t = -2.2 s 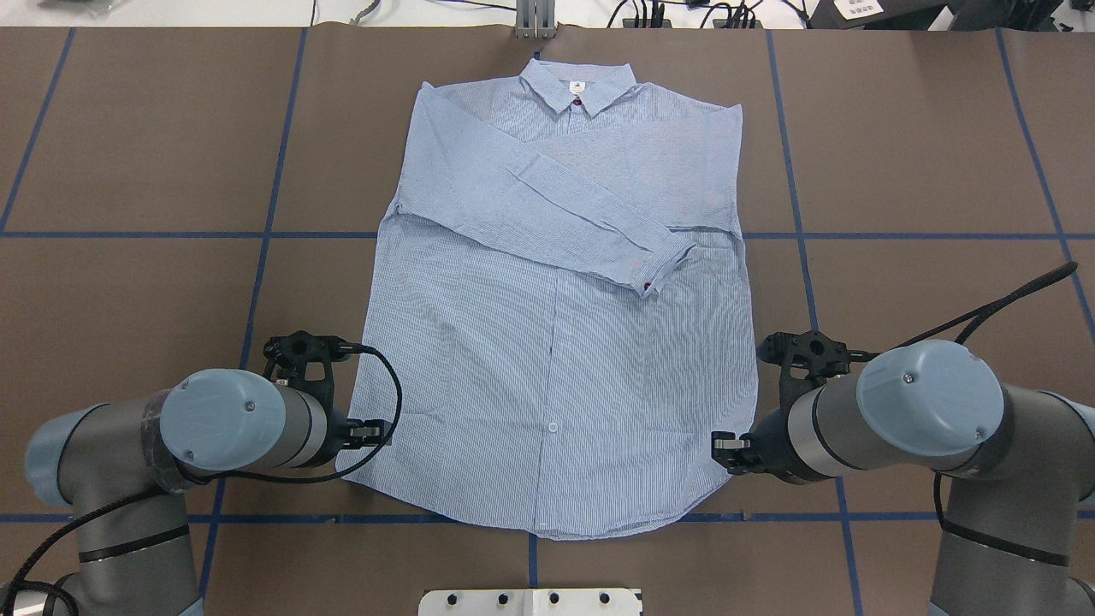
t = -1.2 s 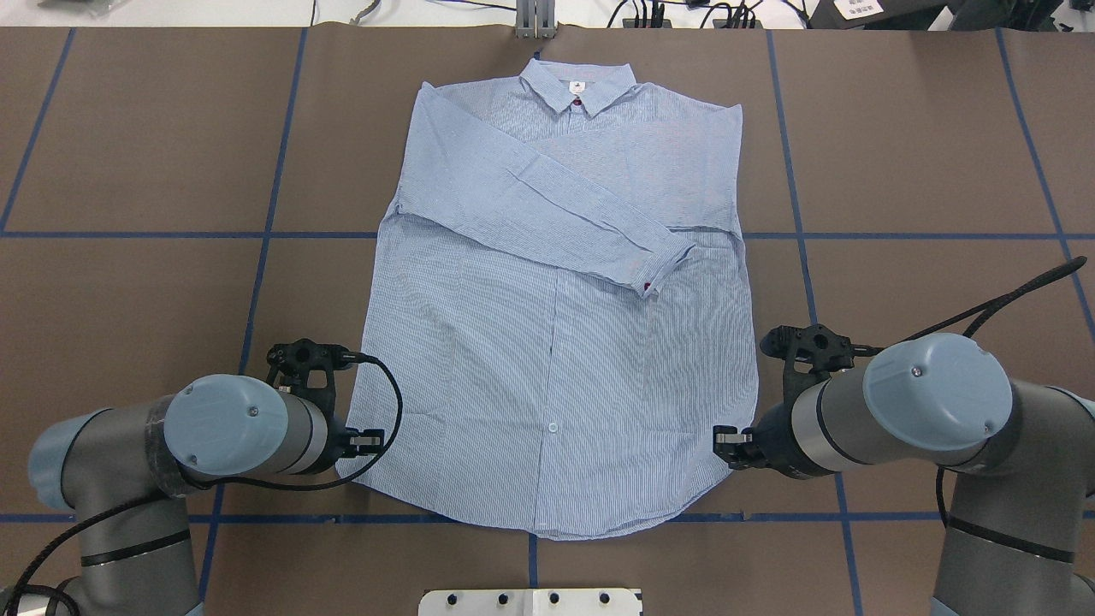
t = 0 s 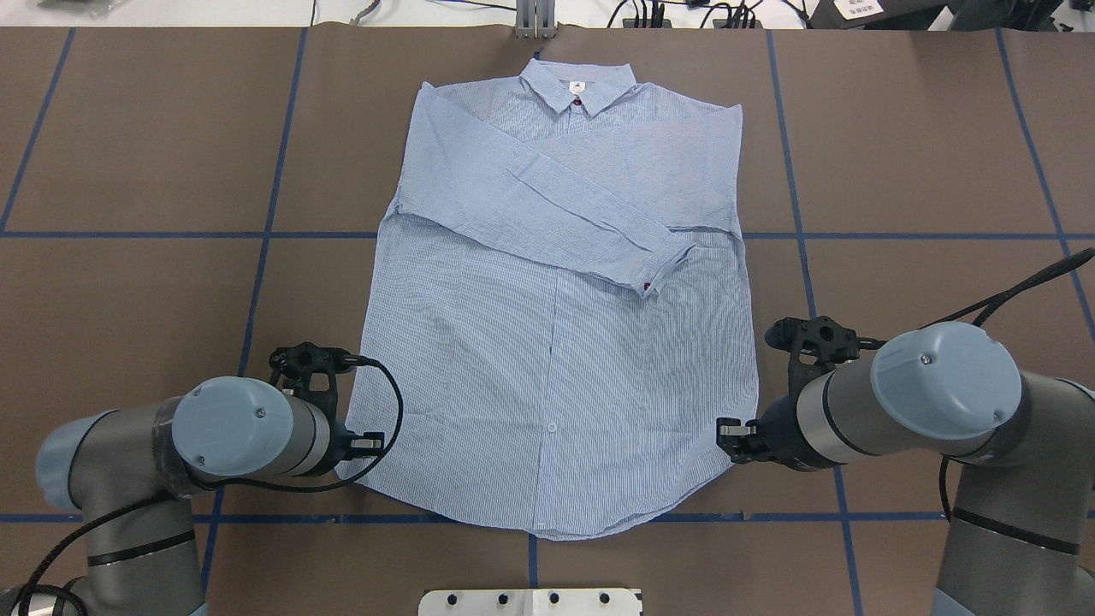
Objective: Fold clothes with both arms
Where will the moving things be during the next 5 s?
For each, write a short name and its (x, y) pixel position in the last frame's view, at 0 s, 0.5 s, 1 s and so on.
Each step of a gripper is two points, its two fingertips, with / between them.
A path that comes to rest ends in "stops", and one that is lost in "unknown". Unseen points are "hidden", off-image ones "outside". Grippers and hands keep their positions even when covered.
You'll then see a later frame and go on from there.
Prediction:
light blue striped shirt: (563, 308) (563, 308) (563, 308) (563, 308) (548, 322) (535, 336) stops
robot's left gripper: (336, 448)/(363, 449) (344, 448)/(362, 448) (346, 447)/(360, 448) (352, 448)/(353, 448) (326, 471)/(327, 471) (295, 498)/(296, 498) (296, 502)/(297, 502) (295, 505)/(296, 505) (295, 505)/(296, 505) (301, 509)/(302, 509) (308, 504)/(309, 504)
robot's right gripper: (735, 453)/(736, 453) (736, 453)/(737, 453) (736, 453)/(738, 453) (736, 453)/(737, 453) (739, 453)/(740, 454) (748, 441)/(750, 442) (752, 437)/(753, 437) (756, 431)/(758, 432) (760, 427)/(761, 427) stops

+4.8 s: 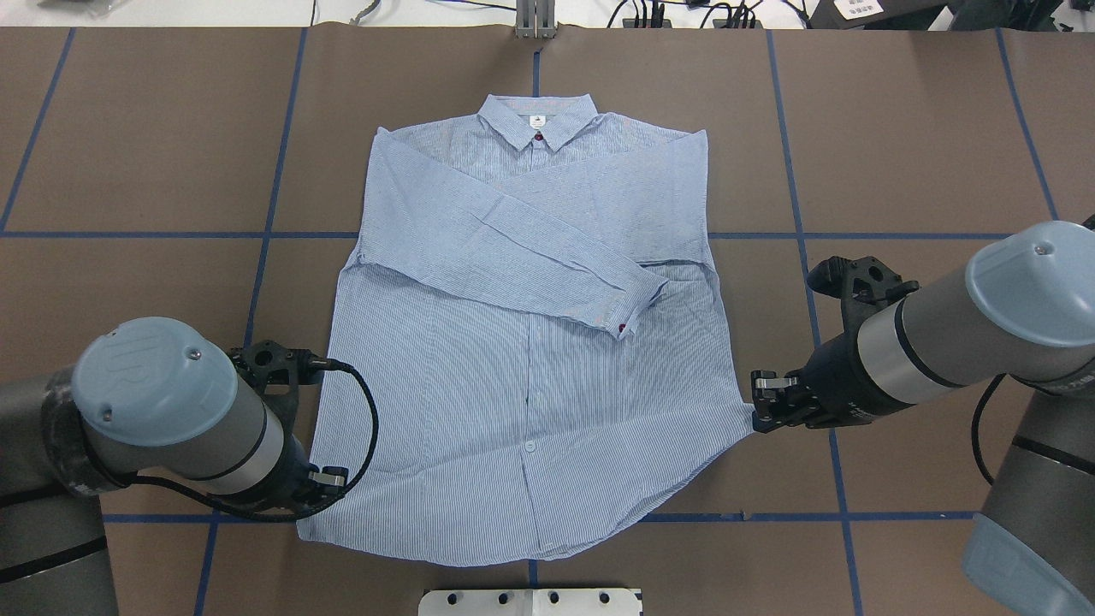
light blue striped shirt: (529, 339) (528, 342) (530, 339) (529, 338) (528, 336) (527, 333) (526, 329) (525, 324) (525, 315) (524, 307) (523, 303)
robot's left gripper: (307, 505)/(307, 505) (316, 503)/(316, 503) (338, 484)/(339, 484) (320, 475)/(321, 475) (309, 477)/(310, 477) (303, 479)/(304, 479) (291, 470)/(292, 470) (281, 457)/(281, 457) (278, 453)/(279, 453) stops
robot's right gripper: (756, 423)/(757, 423) (752, 423)/(753, 423) (746, 421)/(747, 421) (743, 419)/(744, 419) (744, 415)/(745, 415) (746, 413)/(746, 413) (751, 406)/(752, 406) (756, 398)/(757, 398) (759, 393)/(760, 393) stops

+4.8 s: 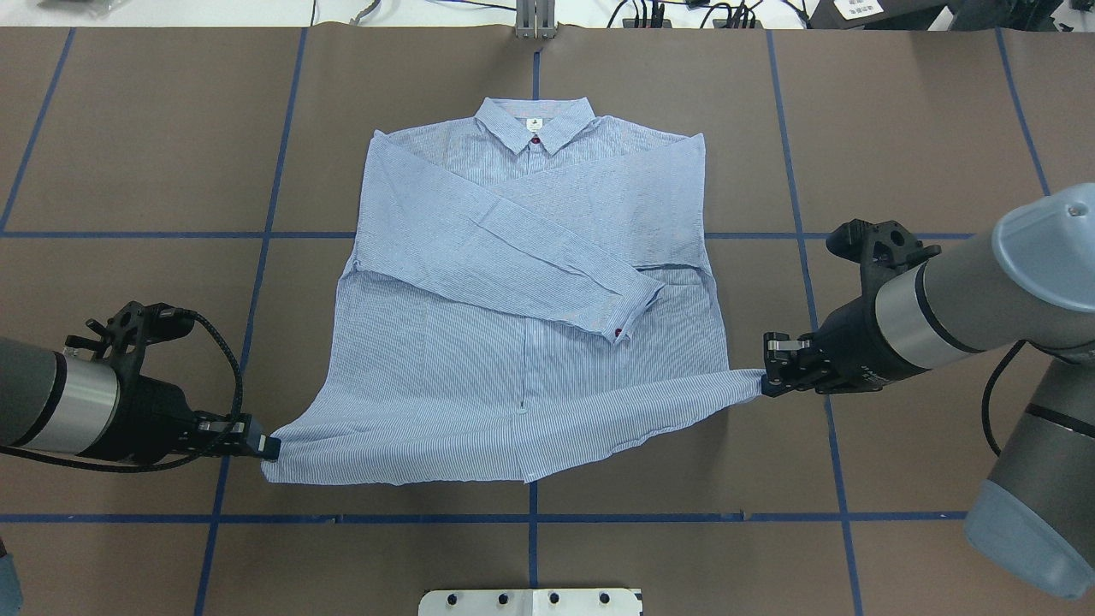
light blue striped shirt: (524, 301) (522, 307) (519, 327) (517, 349) (518, 365) (518, 382) (516, 370) (521, 308) (522, 291) (522, 275) (515, 267)
robot's left gripper: (277, 449)/(278, 449) (281, 452)/(281, 452) (270, 477)/(271, 477) (245, 507)/(245, 507) (240, 548)/(241, 548) (259, 552)/(260, 552) (281, 510)/(282, 510) (317, 371)/(317, 371) (318, 249)/(318, 249) (321, 200)/(321, 200) (313, 179)/(314, 179)
robot's right gripper: (765, 387)/(766, 387) (762, 386)/(764, 387) (771, 408)/(772, 408) (809, 460)/(810, 461) (829, 498)/(830, 498) (817, 492)/(818, 493) (785, 410)/(786, 410) (745, 300)/(746, 300) (714, 226)/(715, 226) (730, 186)/(730, 187) (709, 157)/(710, 157)

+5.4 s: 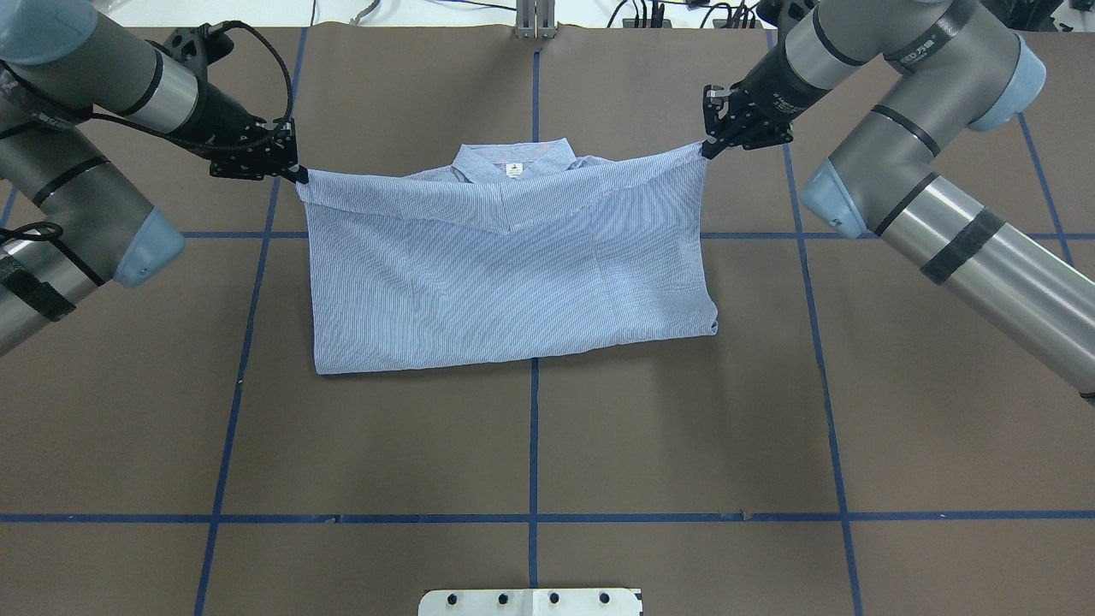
robot's left gripper: (304, 179)/(305, 179) (306, 179)/(307, 179) (313, 175)/(314, 175) (303, 174)/(320, 166) (280, 174)/(330, 150) (284, 168)/(335, 141) (290, 164)/(341, 134) stops
robot's right gripper: (705, 153)/(706, 153) (706, 154)/(707, 154) (695, 148)/(696, 149) (692, 151)/(724, 162) (692, 215)/(747, 230) (690, 280)/(745, 290) (680, 309)/(733, 316) (683, 319)/(705, 322) (693, 314)/(694, 314) (688, 308)/(706, 310) (678, 301)/(717, 306)

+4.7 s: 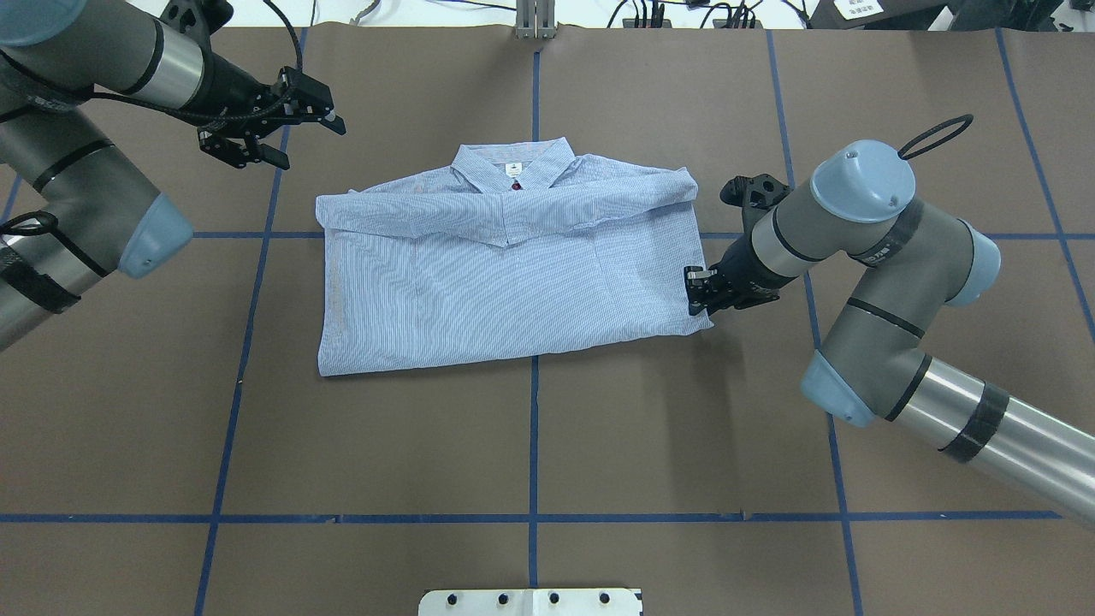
light blue striped shirt: (510, 264) (510, 264) (510, 264) (510, 264) (510, 264) (510, 264) (510, 264) (512, 265) (517, 269) (547, 289) (603, 347)
robot's right gripper: (686, 306)/(709, 309) (677, 299)/(714, 303) (682, 291)/(708, 295) (687, 286)/(708, 289) (689, 288)/(707, 290) (691, 291)/(711, 294) (689, 293)/(705, 295) (695, 294)/(696, 294) (712, 324)/(713, 324) (727, 380)/(728, 380) (789, 472)/(790, 472)

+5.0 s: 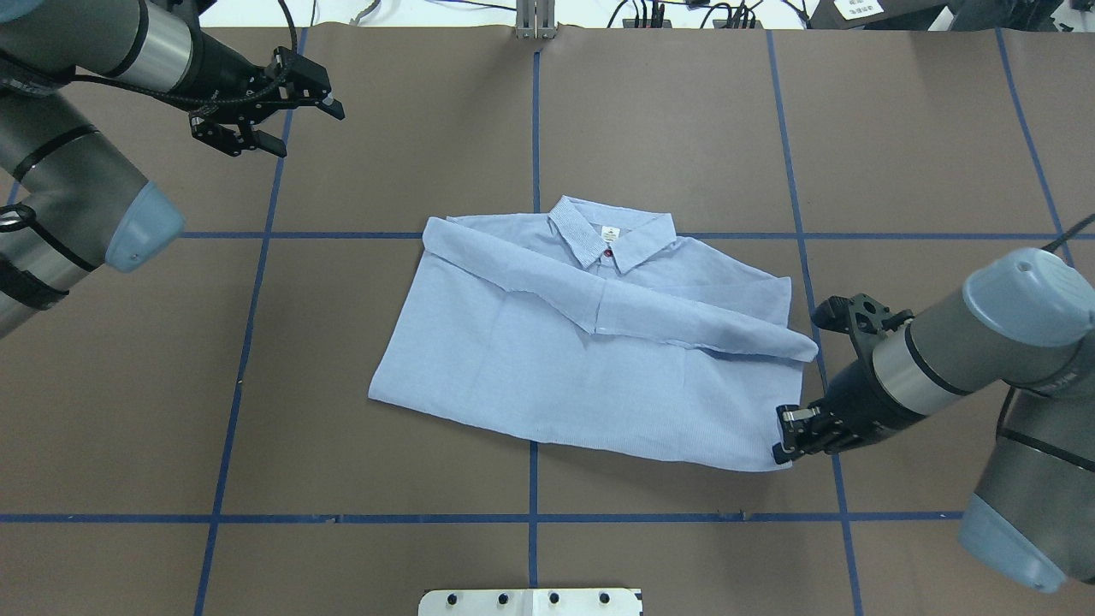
light blue striped shirt: (597, 341) (662, 409) stops
robot's left gripper: (287, 149)/(339, 115) (285, 151)/(338, 117) (285, 174)/(338, 141) (334, 281)/(388, 249) (404, 377)/(459, 341) (420, 421)/(473, 389) (408, 435)/(457, 406) (411, 449)/(453, 424) (424, 444)/(447, 431) (424, 437)/(442, 427) (422, 429)/(436, 421)
robot's right gripper: (780, 461)/(781, 461) (833, 575)/(834, 575) (804, 562)/(850, 575) (770, 398)/(834, 426) (769, 308)/(829, 341) stops

